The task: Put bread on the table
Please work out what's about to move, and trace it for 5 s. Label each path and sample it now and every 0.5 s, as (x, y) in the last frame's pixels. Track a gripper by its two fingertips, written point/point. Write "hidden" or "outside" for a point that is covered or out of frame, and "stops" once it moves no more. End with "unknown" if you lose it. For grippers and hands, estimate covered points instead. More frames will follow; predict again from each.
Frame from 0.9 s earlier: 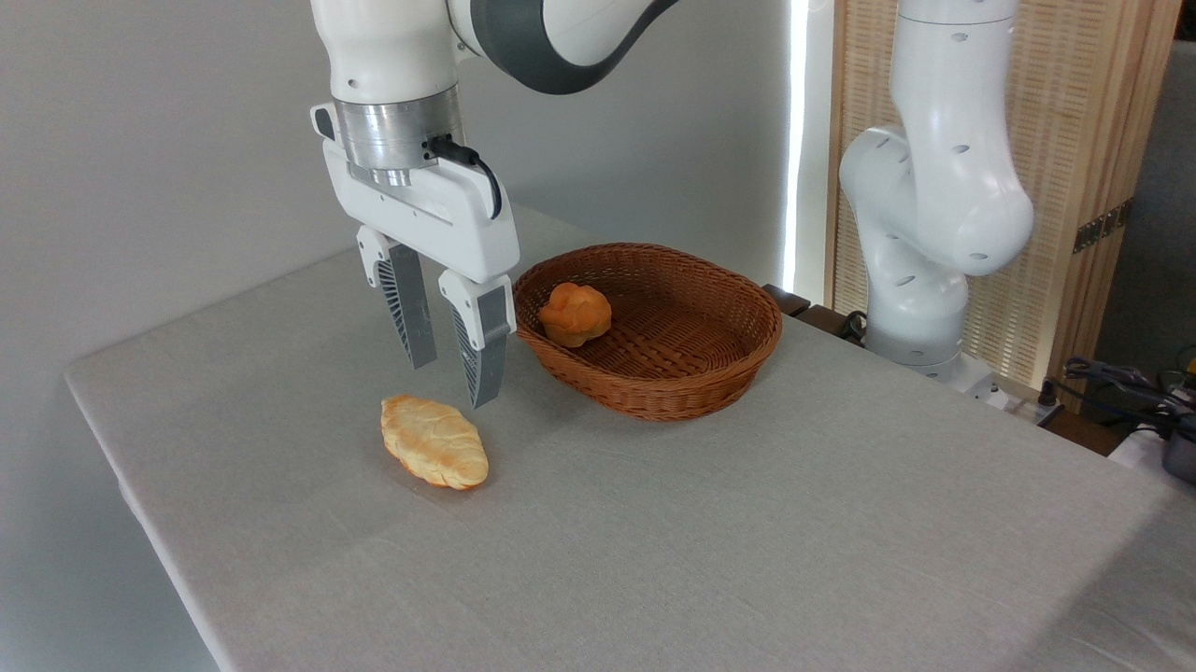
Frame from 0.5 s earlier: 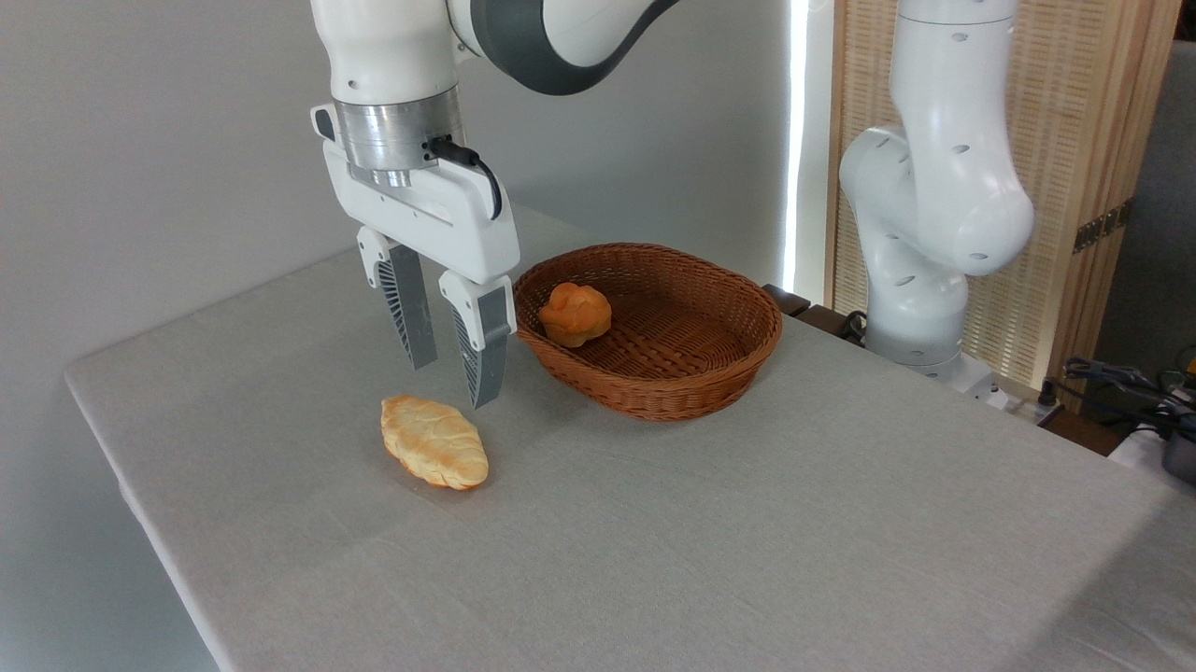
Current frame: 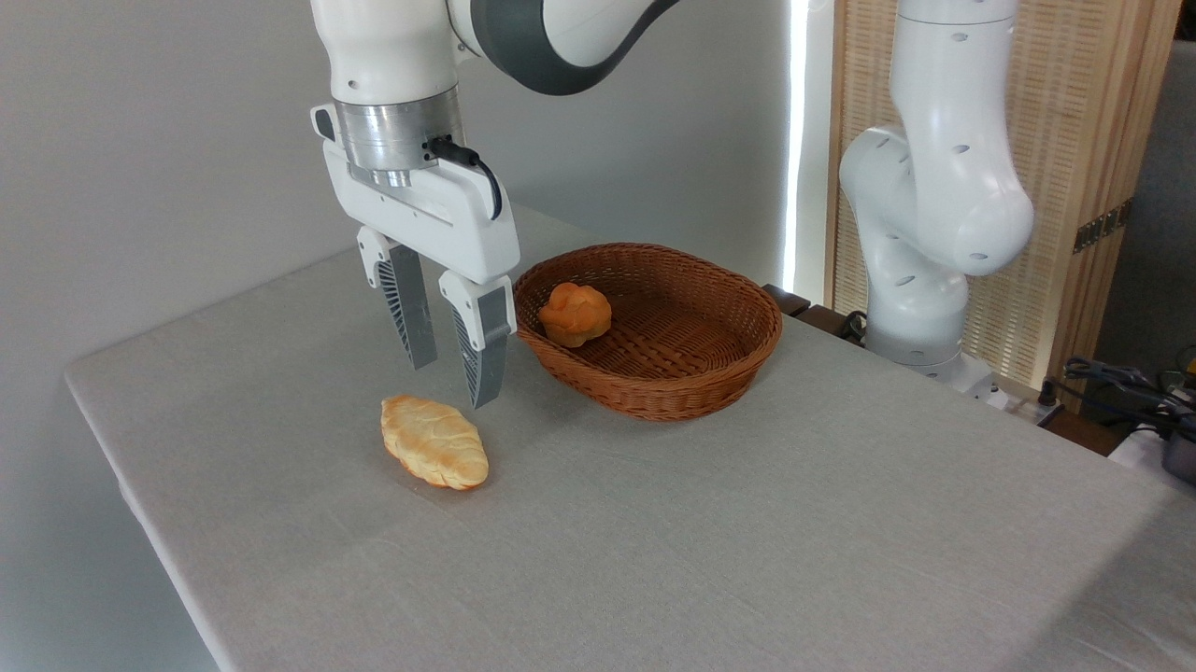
round orange bread roll: (576, 314) (576, 314) (576, 314) (576, 314) (576, 314) (576, 314) (576, 314) (576, 314) (576, 314) (570, 304) (510, 321)
gripper: (482, 401)/(422, 364) (482, 401)/(422, 364) (511, 365)/(460, 328) (541, 328)/(497, 292) (571, 295)/(536, 261) (592, 289)/(572, 258) (583, 316)/(564, 283) (577, 332)/(562, 299) (576, 330)/(564, 308) (566, 312)/(557, 293) (512, 325)/(495, 304)

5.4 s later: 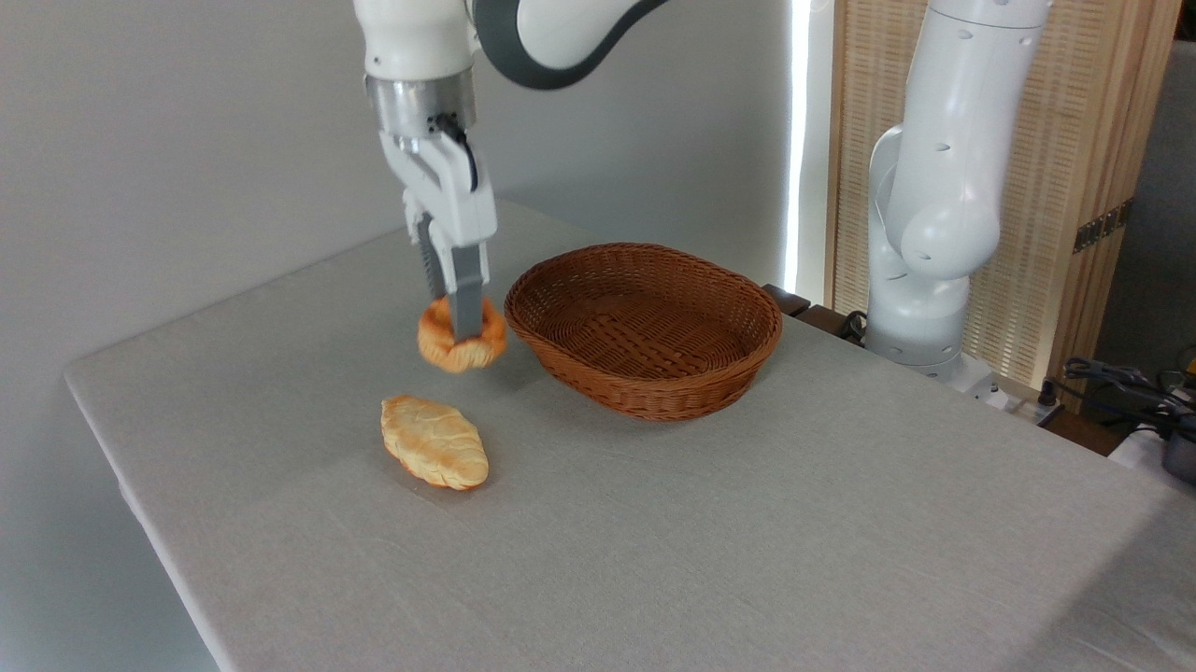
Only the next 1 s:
round orange bread roll: (462, 334) (447, 367) (432, 399)
gripper: (469, 336)/(445, 314) (449, 365)/(418, 335) (429, 394)/(392, 357)

